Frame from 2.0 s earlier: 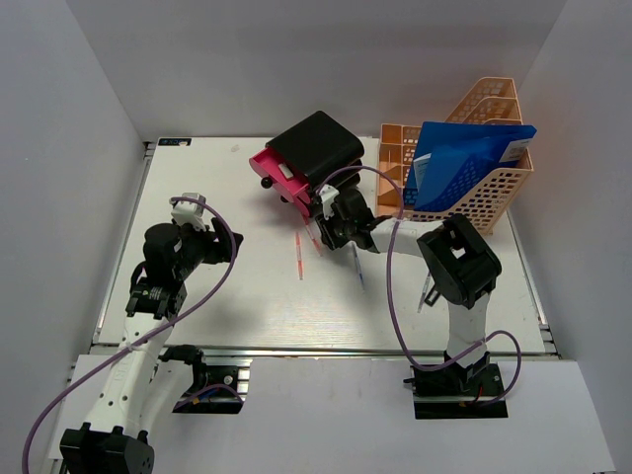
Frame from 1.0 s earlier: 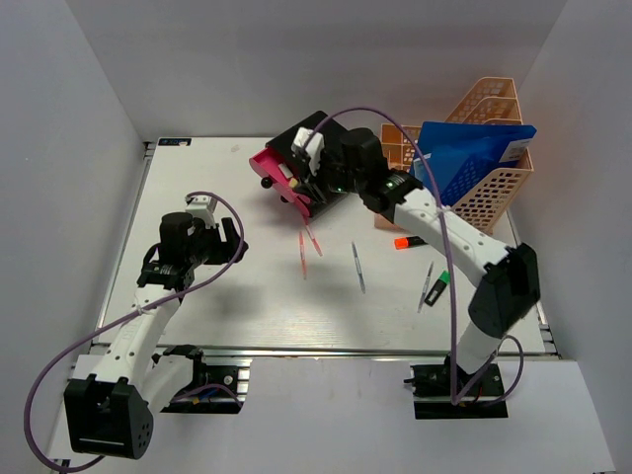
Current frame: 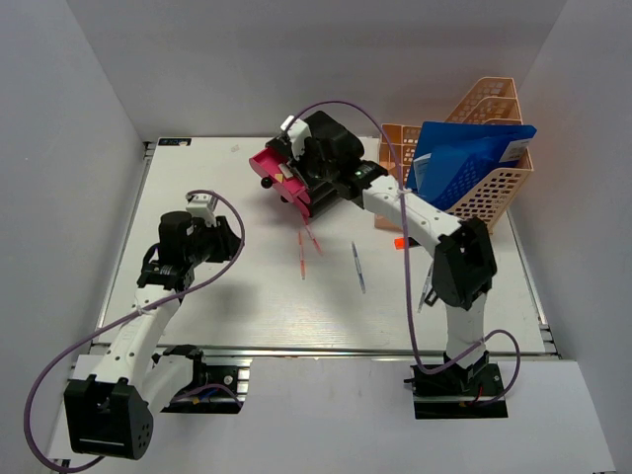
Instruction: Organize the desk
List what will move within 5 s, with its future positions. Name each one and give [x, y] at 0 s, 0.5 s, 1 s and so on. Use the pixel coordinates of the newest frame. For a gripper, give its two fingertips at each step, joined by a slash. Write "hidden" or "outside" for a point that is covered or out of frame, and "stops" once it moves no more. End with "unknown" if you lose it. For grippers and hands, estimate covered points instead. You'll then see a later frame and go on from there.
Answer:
pink top drawer: [282, 174] [282, 174] [282, 174] [284, 173] [289, 170] [294, 166] stops
robot's left gripper: [232, 241]/[242, 241] [249, 205]/[249, 205] [255, 191]/[255, 191] [259, 183]/[259, 183] [266, 168]/[267, 168] [273, 165]/[276, 164] [271, 173]/[273, 172] [263, 188]/[278, 181] [274, 187]/[285, 180] [275, 190]/[287, 182] [275, 197]/[284, 190]
robot's right gripper: [292, 169]/[292, 169] [349, 257]/[349, 257] [357, 253]/[357, 253] [361, 252]/[361, 252] [363, 250]/[363, 250] [365, 251]/[365, 251] stops

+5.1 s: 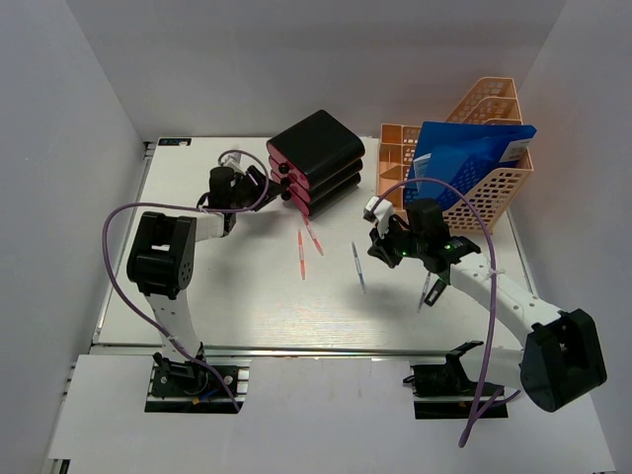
blue pen: [358, 267] [358, 267] [358, 267] [358, 267] [358, 267] [358, 267] [358, 267] [358, 267] [362, 265] [364, 259] [320, 184]
robot's left gripper: [276, 195]/[285, 188] [280, 184]/[288, 178] [282, 186]/[290, 179] [285, 184]/[290, 180] [270, 196]/[274, 192] [261, 202]/[274, 192] [244, 226]/[244, 225] [222, 238]/[242, 238] stops
robot's right gripper: [368, 251]/[368, 251] [368, 252]/[368, 252] [369, 251]/[369, 251] [369, 251]/[369, 251] [370, 252]/[370, 252] [368, 256]/[374, 247] [365, 263]/[366, 262] [355, 260]/[366, 250] [357, 263]/[364, 258] [360, 260]/[361, 259] [316, 183]/[317, 182]

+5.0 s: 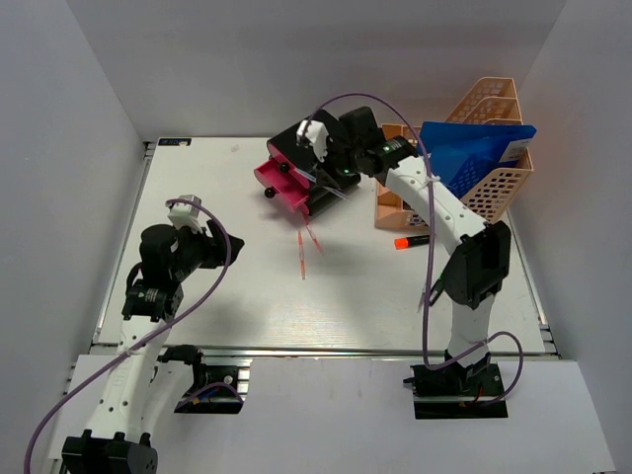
blue pen: [322, 185] [274, 175] [277, 177] [280, 180] hidden hidden hidden hidden hidden hidden hidden
orange pen: [302, 254] [302, 254] [302, 254] [302, 254] [302, 254] [302, 254] [302, 254] [301, 253] [296, 253] [288, 254] [283, 200]
robot's left gripper: [222, 240]/[242, 240] [222, 242]/[243, 242] [222, 242]/[243, 242] [223, 242]/[243, 242] [245, 242]/[251, 243] [283, 261]/[301, 263] [292, 247]/[312, 249] [295, 248]/[304, 249] [296, 260]/[298, 260] [288, 248]/[289, 248] [276, 195]/[278, 194]
robot's right gripper: [316, 183]/[316, 182] [271, 173]/[271, 172] [271, 172]/[271, 171] [270, 178]/[275, 171] [292, 183]/[292, 183] [362, 233]/[369, 227] [375, 227]/[383, 221] [377, 227]/[385, 221] [380, 225]/[387, 219] stops

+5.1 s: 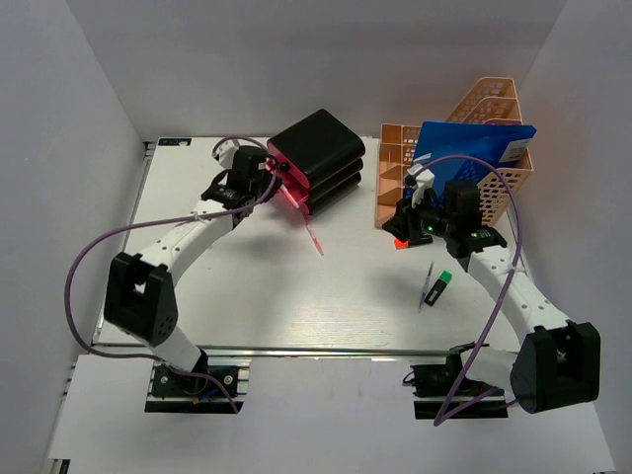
orange pen: [281, 188] [281, 171] [279, 178] [280, 183] [281, 194] stops
pink-orange pen: [312, 235] [312, 235] [312, 235] [312, 235] [312, 235] [312, 235] [312, 235] [312, 235] hidden [318, 253] [279, 182]
robot's left gripper: [277, 181]/[278, 180] [278, 163]/[279, 162] [273, 172]/[273, 171] [269, 181]/[277, 165] [272, 156]/[280, 145] [240, 217]/[264, 215] [219, 224]/[247, 225] [215, 222]/[243, 223] [213, 222]/[242, 223] [211, 223]/[240, 223] [206, 223]/[235, 223]
robot's right gripper: [383, 224]/[390, 219] [385, 223]/[392, 218] [386, 223]/[393, 218] [388, 222]/[395, 217] [381, 234]/[388, 225] [331, 259]/[341, 242] [315, 257]/[328, 242] [307, 246]/[319, 234] [312, 240]/[315, 238] [327, 260]/[327, 259] [290, 188]/[290, 187]

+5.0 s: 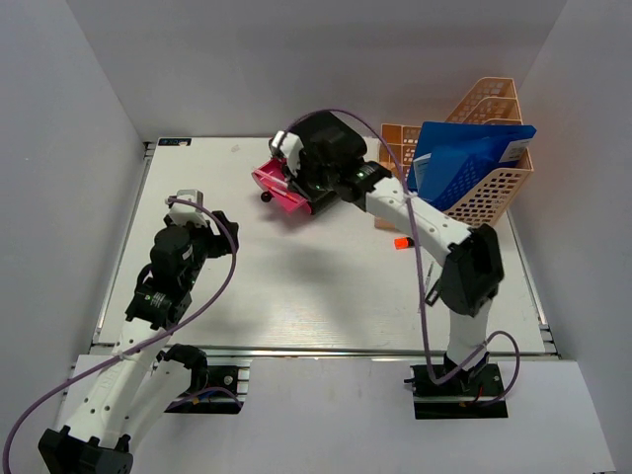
grey pen: [426, 286] [426, 286] [426, 286] [426, 286] [426, 286] [426, 286] [426, 286] [426, 286] [422, 286] [411, 285] [381, 263]
robot's right gripper: [290, 188]/[290, 187] [282, 181]/[283, 180] [279, 181]/[286, 174] [285, 193]/[291, 186] [330, 195]/[330, 195] [408, 261]/[426, 253] [418, 276]/[432, 272] [419, 284]/[434, 280] [415, 286]/[429, 283] [410, 283]/[415, 281] [386, 281]/[387, 280]

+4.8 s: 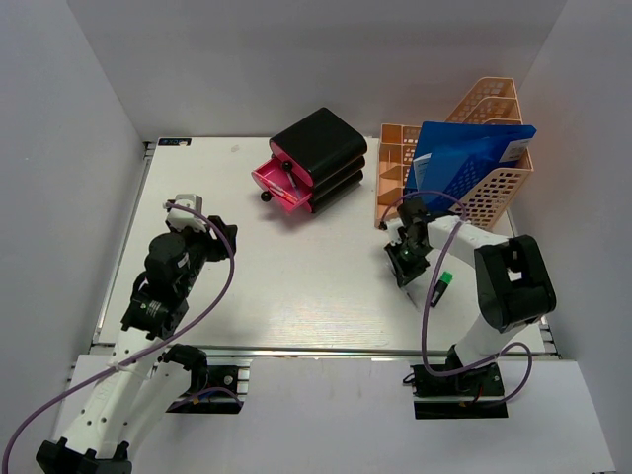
pink middle drawer: [282, 186] [282, 186] [282, 186] [282, 186] [282, 186] [282, 186] [282, 186] [282, 186] [282, 186] [290, 181] [294, 179]
grey pen: [403, 285] [345, 226] [288, 190] [282, 188] [279, 187] [279, 187] [279, 190] [279, 190] [279, 191] [284, 188] hidden
robot's left gripper: [210, 224]/[234, 225] [209, 225]/[234, 225] [205, 226]/[230, 226] [206, 226]/[231, 226] [206, 225]/[231, 226] [206, 225]/[231, 226] [212, 225]/[226, 225] [247, 233]/[247, 233] [263, 206]/[263, 206] [264, 194]/[267, 192] [277, 183]/[282, 180]
robot's right gripper: [400, 285]/[401, 284] [347, 229]/[347, 228] [284, 189]/[285, 187] [267, 173]/[268, 172] [276, 172]/[276, 171] [277, 180]/[282, 172] [277, 178]/[277, 178] [339, 222]/[339, 222] [345, 218]/[345, 218] [350, 218]/[350, 218] [351, 217]/[351, 217]

